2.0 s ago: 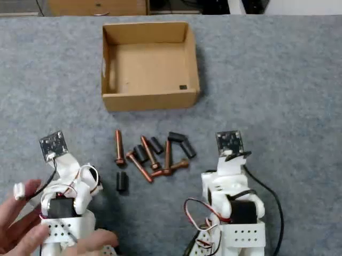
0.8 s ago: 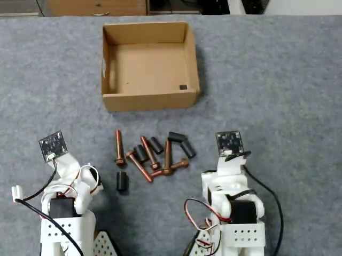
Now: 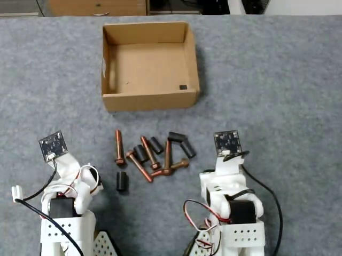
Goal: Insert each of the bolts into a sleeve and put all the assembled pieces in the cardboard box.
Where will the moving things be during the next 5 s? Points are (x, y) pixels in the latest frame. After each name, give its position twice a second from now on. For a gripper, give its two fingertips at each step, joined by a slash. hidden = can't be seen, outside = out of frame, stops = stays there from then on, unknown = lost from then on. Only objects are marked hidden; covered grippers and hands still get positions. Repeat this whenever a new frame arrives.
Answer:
left gripper: (85, 188)/(91, 186) (70, 182)/(81, 179) (40, 171)/(63, 166) (23, 183)/(43, 170) (22, 189)/(43, 176) (23, 190)/(43, 177) (28, 193)/(48, 181) (28, 193)/(48, 181) (28, 193)/(48, 181) (31, 192)/(50, 180) (55, 183)/(75, 168)
right gripper: (214, 183)/(220, 183) (220, 170)/(226, 170) (230, 148)/(238, 148) (191, 137)/(201, 134) (182, 147)/(196, 143) (180, 151)/(196, 146) (181, 149)/(196, 145) (181, 150)/(194, 145) (181, 152)/(193, 147) (186, 145)/(197, 141) (204, 115)/(216, 113)

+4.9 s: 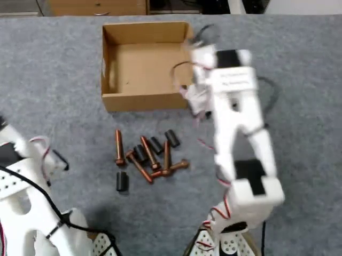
copper bolt: (139, 166) (139, 166) (138, 165) (138, 165) (138, 165) (137, 166) (137, 166) (137, 167) (128, 169) (96, 120) (54, 113)
copper bolt: (119, 148) hidden hidden hidden hidden hidden hidden hidden hidden (107, 149) (107, 149)
left gripper: (48, 184)/(67, 169) (103, 173)/(126, 163) (124, 160)/(142, 156) (122, 163)/(137, 156) (127, 164)/(143, 158) (128, 164)/(141, 157) (127, 163)/(137, 157) (128, 164)/(137, 158) (119, 166)/(128, 159) (86, 114)/(94, 108) (41, 105)/(49, 99)
right gripper: (197, 116)/(209, 114) (249, 107)/(262, 108) (259, 120)/(271, 123) (259, 120)/(272, 123) (259, 120)/(272, 123) (259, 120)/(272, 123) (259, 120)/(272, 123) (259, 120)/(272, 123) (260, 119)/(272, 122) (257, 98)/(271, 100) (218, 91)/(234, 88)

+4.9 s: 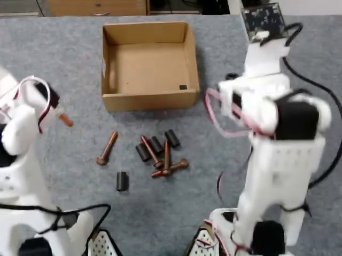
black sleeve: (232, 81) (203, 109) (184, 135) (177, 139) (170, 144) (169, 143) (167, 145) (167, 146) (166, 148) (166, 149) (179, 137)
copper bolt: (56, 111) (46, 119) (102, 98) (131, 106) (161, 114) (162, 119) (162, 122) (162, 125) (162, 128) (162, 131) (177, 124)
left gripper: (43, 104)/(50, 98) (33, 110)/(42, 105) (91, 90)/(100, 84) (121, 95)/(131, 92) (151, 100)/(162, 100) (153, 107)/(164, 107) (153, 109)/(164, 109) (154, 113)/(172, 115) (155, 117)/(179, 121) (156, 122)/(186, 127) (116, 117)/(138, 120)
right gripper: (224, 86)/(239, 84) (193, 109)/(210, 105) (174, 135)/(192, 131) (168, 140)/(185, 135) (162, 145)/(177, 140) (161, 145)/(176, 140) (160, 147)/(174, 142) (160, 149)/(174, 143) (159, 150)/(174, 145) (159, 152)/(174, 146) (171, 137)/(187, 133)

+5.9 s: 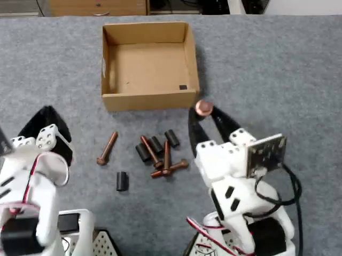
black sleeve: (201, 114) hidden hidden hidden hidden (192, 78) hidden (192, 78) stops
copper bolt: (203, 112) hidden hidden hidden hidden (191, 75) hidden (191, 75) stops
left gripper: (45, 108)/(51, 107) (56, 141)/(62, 140) (73, 174)/(78, 171) (76, 180)/(81, 177) stops
right gripper: (192, 110)/(211, 109) (193, 91)/(209, 89) (189, 78)/(201, 77) (186, 75)/(200, 72) (184, 73)/(201, 70) (182, 72)/(202, 67) (175, 130)/(193, 122) (177, 160)/(194, 153) (175, 157)/(191, 151) (172, 148)/(186, 142) (168, 144)/(182, 138)

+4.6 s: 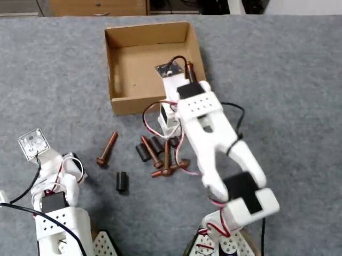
black sleeve: (172, 138) (172, 138) (172, 138) (172, 137) hidden hidden (234, 111) (247, 161) (248, 159) (246, 157) (244, 155)
left gripper: (76, 180)/(81, 177) (76, 180)/(81, 177) (76, 180)/(81, 177) (76, 180)/(81, 177) (76, 181)/(81, 178) (74, 180)/(80, 177) (75, 177)/(81, 175) (83, 167)/(89, 167) (84, 141)/(90, 141) (86, 136)/(98, 137) (88, 132)/(105, 133)
right gripper: (171, 146)/(185, 140) (168, 144)/(181, 138) (165, 143)/(178, 139) (166, 140)/(178, 137) (177, 120)/(190, 116) (195, 96)/(211, 92) (223, 112)/(244, 112) (235, 158)/(257, 160) (235, 156)/(258, 159) (233, 154)/(256, 157) (232, 152)/(253, 156)

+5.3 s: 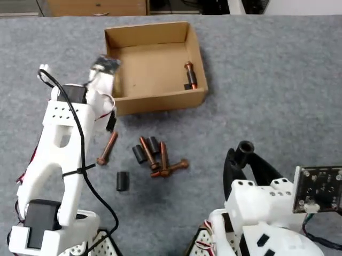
black sleeve: (243, 154) (242, 153) (242, 153) (239, 148) (237, 140) stops
left gripper: (90, 130)/(109, 131) (90, 147)/(103, 139) (87, 145)/(91, 128) (96, 150)/(102, 135) (97, 151)/(104, 138) (94, 152)/(101, 139) (96, 155)/(105, 141) (97, 158)/(108, 146) (100, 153)/(111, 149) (101, 150)/(113, 151) (102, 149)/(115, 153)
right gripper: (231, 151)/(252, 155) (230, 150)/(250, 155) (230, 150)/(250, 155) (228, 146)/(247, 150) (226, 138)/(245, 143) (226, 135)/(245, 140) stops

